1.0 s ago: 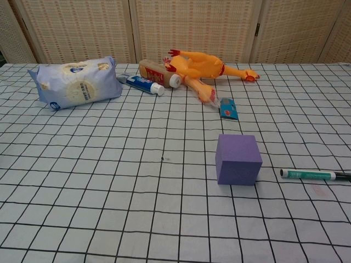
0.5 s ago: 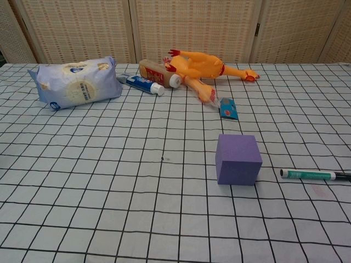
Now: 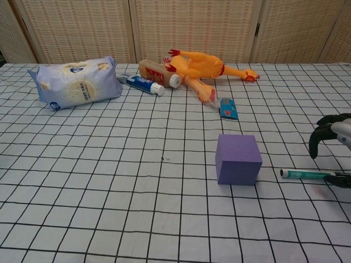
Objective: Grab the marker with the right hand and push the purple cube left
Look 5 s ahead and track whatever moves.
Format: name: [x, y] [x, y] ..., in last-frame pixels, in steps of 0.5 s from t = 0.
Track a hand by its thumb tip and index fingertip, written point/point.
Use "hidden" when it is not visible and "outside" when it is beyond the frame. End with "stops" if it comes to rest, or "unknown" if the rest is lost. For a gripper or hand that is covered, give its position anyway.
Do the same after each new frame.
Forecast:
purple cube: [238, 159] [238, 159] [238, 159] [238, 159] [238, 159] [230, 160] [185, 163] [137, 171] [94, 180] [56, 193] [42, 197]
green marker with black cap: [318, 175] [318, 175] [319, 177] [320, 173] [318, 163] [285, 157] [240, 155] [191, 160] [148, 166] [111, 175] [117, 167]
right robot hand: [325, 178]/[314, 158] [302, 181]/[297, 167] [307, 182]/[304, 171] [308, 178]/[306, 168] [307, 168]/[305, 157] [272, 163]/[270, 151] [228, 162]/[226, 151] [181, 167]/[179, 156] [140, 173]/[138, 162] [105, 183]/[102, 172] [110, 175]/[107, 163]

